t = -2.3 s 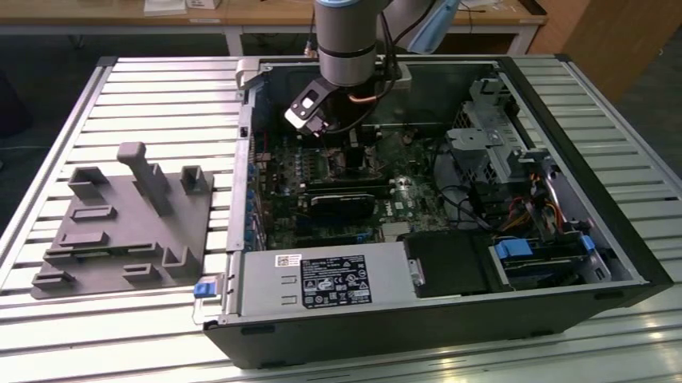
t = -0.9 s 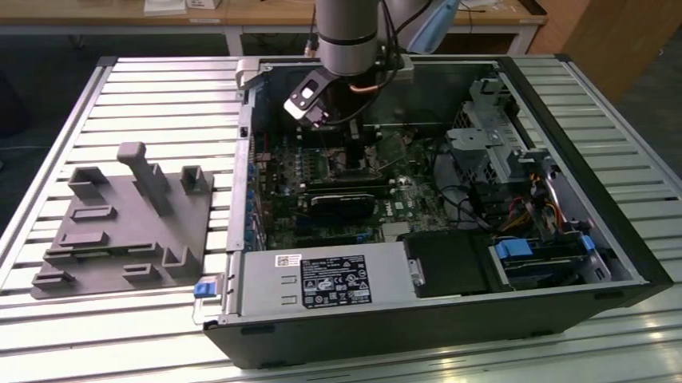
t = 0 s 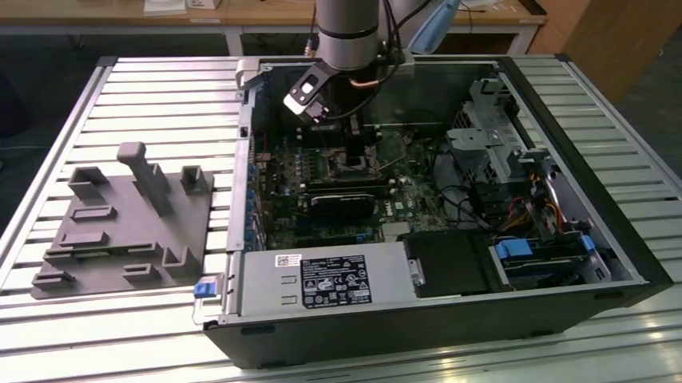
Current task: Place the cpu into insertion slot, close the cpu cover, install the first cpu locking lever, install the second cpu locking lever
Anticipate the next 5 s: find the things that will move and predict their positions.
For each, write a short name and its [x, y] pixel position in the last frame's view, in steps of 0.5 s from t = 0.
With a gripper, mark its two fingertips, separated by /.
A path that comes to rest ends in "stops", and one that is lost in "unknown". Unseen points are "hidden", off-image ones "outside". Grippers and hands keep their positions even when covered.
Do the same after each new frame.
gripper: [354, 170]/[350, 149] [354, 169]/[351, 151] [353, 166]/[351, 156] [352, 161]/[352, 160] [352, 161]/[352, 160] [352, 160]/[352, 159] [353, 157]/[353, 156] [353, 153]/[353, 153] [354, 149]/[354, 148] stops

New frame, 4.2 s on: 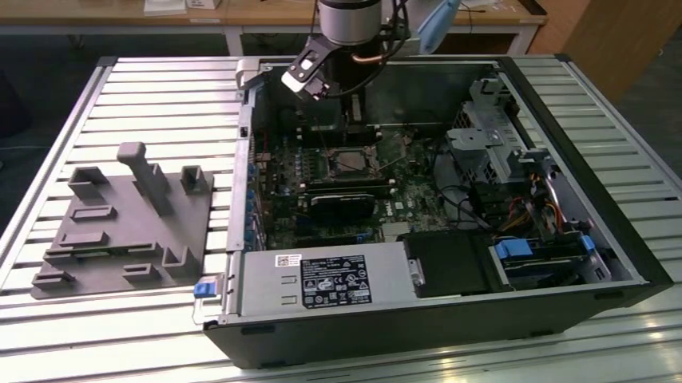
gripper: [354, 147]/[354, 147] [354, 146]/[354, 146] [354, 146]/[354, 145] [354, 144]/[354, 144] [355, 144]/[355, 144] [360, 144]/[360, 144] [367, 144]/[367, 143] [376, 143]/[376, 143] [387, 142]/[386, 142] [397, 142]/[396, 142] [406, 141]/[406, 141]

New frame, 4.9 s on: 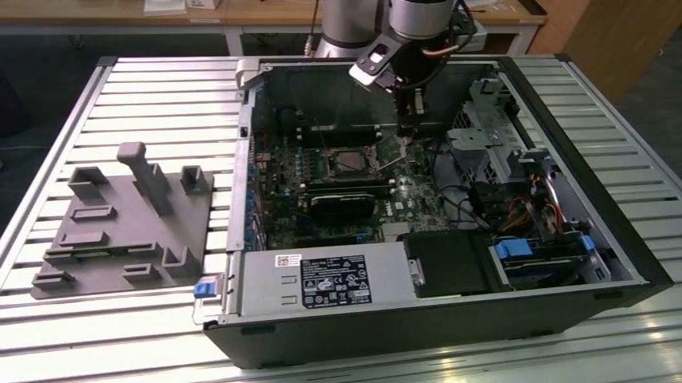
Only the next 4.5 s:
gripper: [404, 141]/[404, 141] [412, 141]/[412, 141] [415, 142]/[415, 142] [415, 145]/[415, 144] [414, 148]/[414, 147] [413, 151]/[413, 151] [412, 153]/[412, 153] [412, 153]/[412, 153] [409, 154]/[409, 153] [402, 154]/[402, 154]

